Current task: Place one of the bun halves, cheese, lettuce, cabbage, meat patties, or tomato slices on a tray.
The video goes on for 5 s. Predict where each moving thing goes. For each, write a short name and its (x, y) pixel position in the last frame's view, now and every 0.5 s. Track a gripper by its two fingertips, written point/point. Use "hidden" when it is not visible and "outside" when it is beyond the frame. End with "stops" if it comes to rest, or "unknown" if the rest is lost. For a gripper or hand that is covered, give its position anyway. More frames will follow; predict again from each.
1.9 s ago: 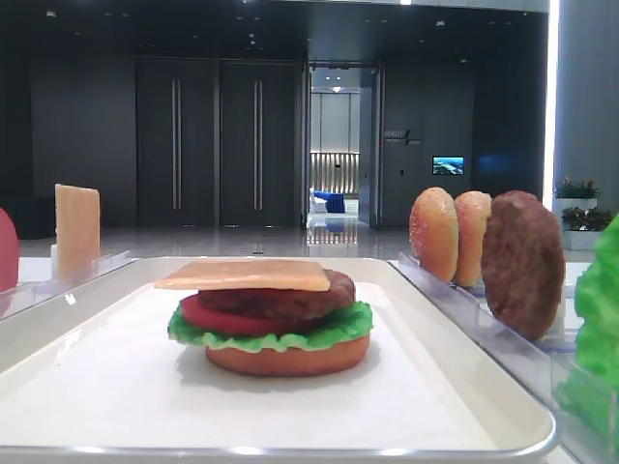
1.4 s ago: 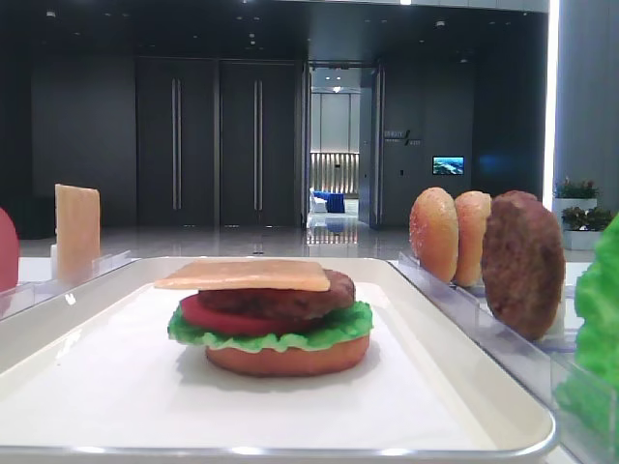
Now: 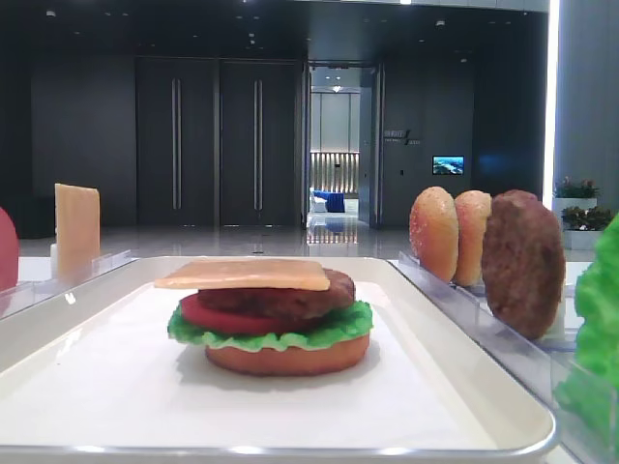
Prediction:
sesame top bun half: (434, 235) (434, 235) (434, 235) (434, 235) (434, 235) (434, 235) (434, 235) (433, 235) (424, 210) (401, 157) (394, 102)
robot's right gripper: outside outside (588, 112)/outside (409, 93)/(473, 104) (384, 126)/(443, 135) (380, 168)/(437, 174) (379, 203)/(435, 207) (405, 219)/(427, 220) (406, 198)/(428, 199) (368, 139)/(391, 143) (371, 58)/(396, 64)

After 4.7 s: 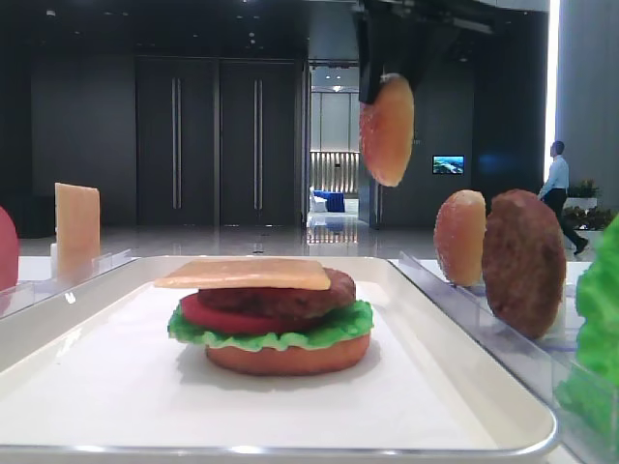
sesame top bun half: (387, 130) (404, 90) (410, 90) (280, 78) (207, 95) (213, 135) (209, 136) (217, 157) (226, 180) (232, 194) (260, 209)
robot's right gripper: (364, 89)/(388, 95) (362, 61)/(389, 66) (393, 41)/(432, 49) (236, 13)/(271, 35) (151, 10)/(186, 43) (198, 78)/(230, 107) (187, 76)/(218, 106) (191, 93)/(222, 124) (208, 127)/(239, 155) (208, 127)/(239, 155) (193, 119)/(274, 186)

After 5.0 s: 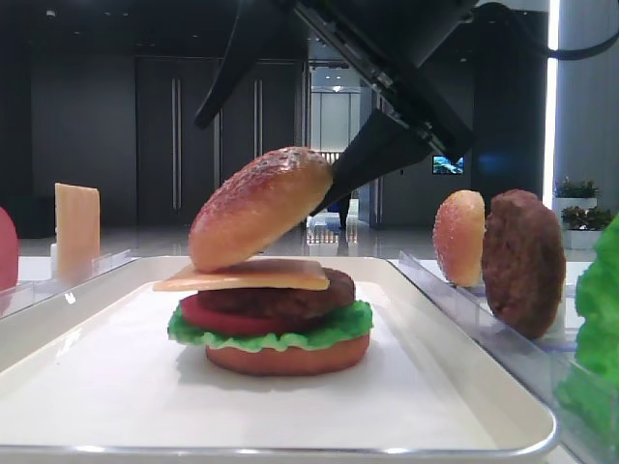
sesame top bun half: (260, 209) (278, 234) (282, 244) stops
robot's right gripper: (193, 119)/(274, 186) (253, 159)/(331, 209) (262, 127)/(341, 177) (342, 10)/(419, 42) (556, 60)/outside outside stops

